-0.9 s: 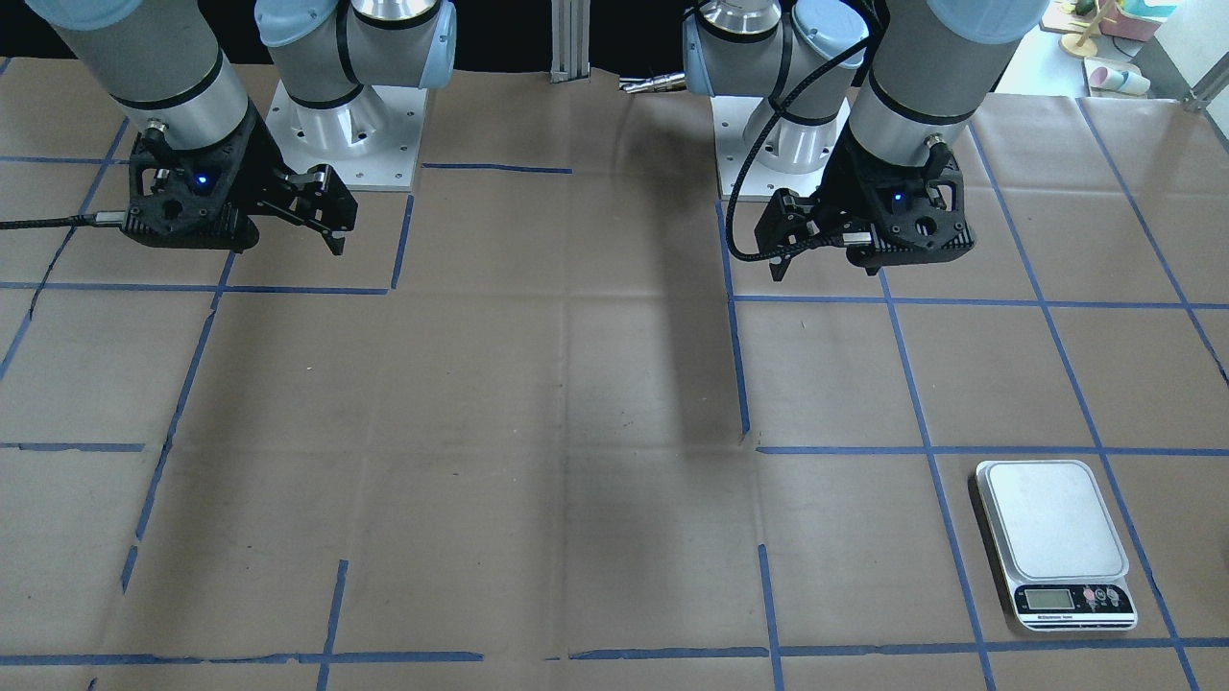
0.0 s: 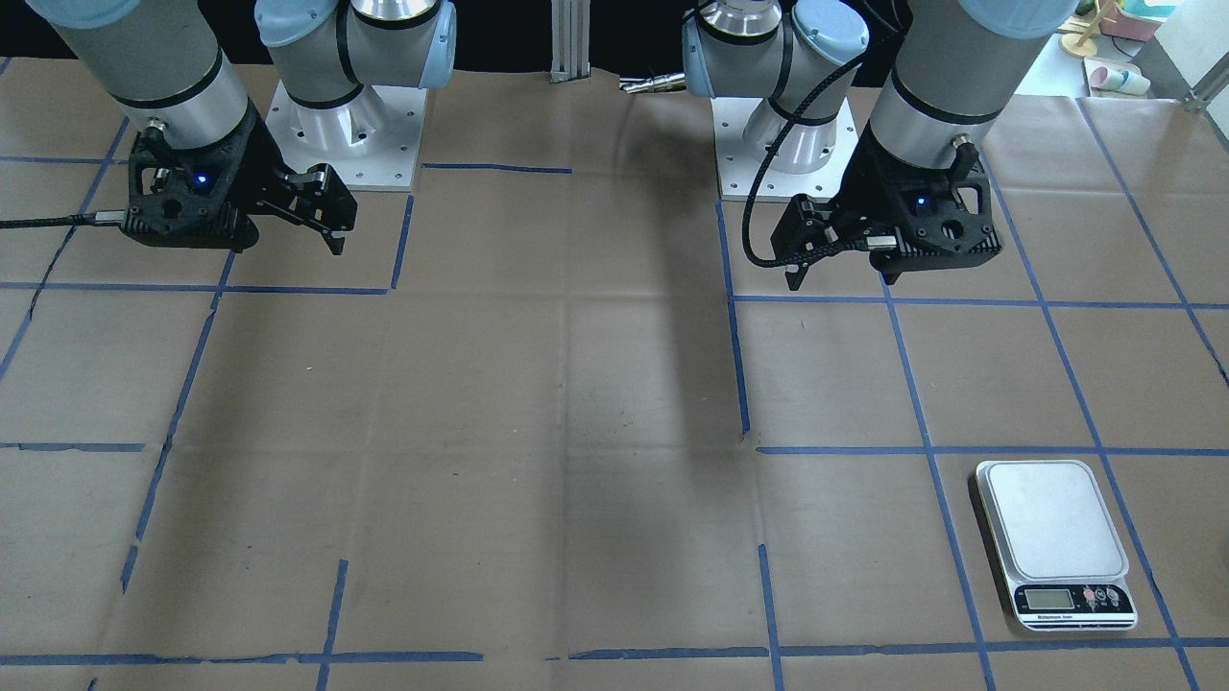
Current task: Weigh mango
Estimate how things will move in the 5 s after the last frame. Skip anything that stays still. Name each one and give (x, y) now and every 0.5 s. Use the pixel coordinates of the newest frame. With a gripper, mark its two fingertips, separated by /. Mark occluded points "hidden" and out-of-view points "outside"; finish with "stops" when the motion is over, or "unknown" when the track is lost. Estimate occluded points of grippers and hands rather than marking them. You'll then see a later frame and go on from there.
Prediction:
robot's left gripper: (884, 281)/(797, 285) (1045, 346)/(960, 352) outside/(1217, 469) outside outside outside outside outside (1212, 554)/(1168, 557) (1082, 529)/(1039, 532) (1088, 526)/(1035, 530)

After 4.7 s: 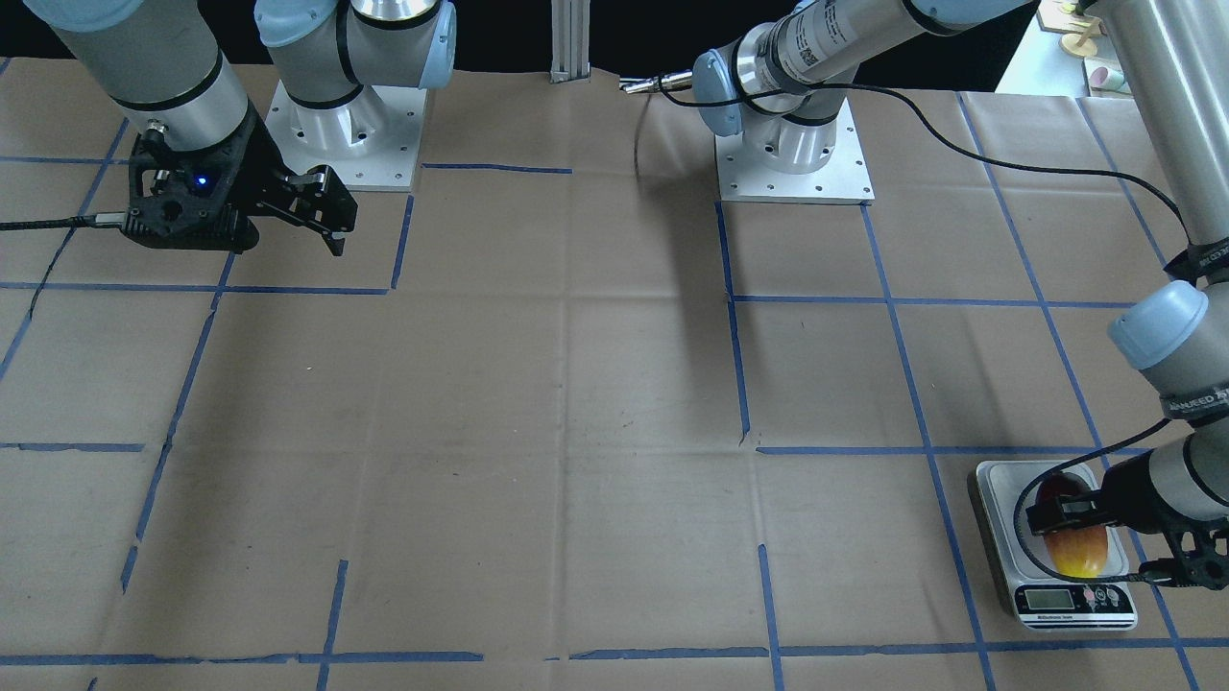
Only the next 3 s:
robot's left gripper: (1071, 527)/(1029, 530) (1110, 519)/(1047, 524) (1130, 412)/(1056, 424) (962, 320)/(881, 335) (866, 287)/(783, 296) (863, 282)/(779, 290) (864, 283)/(778, 283)

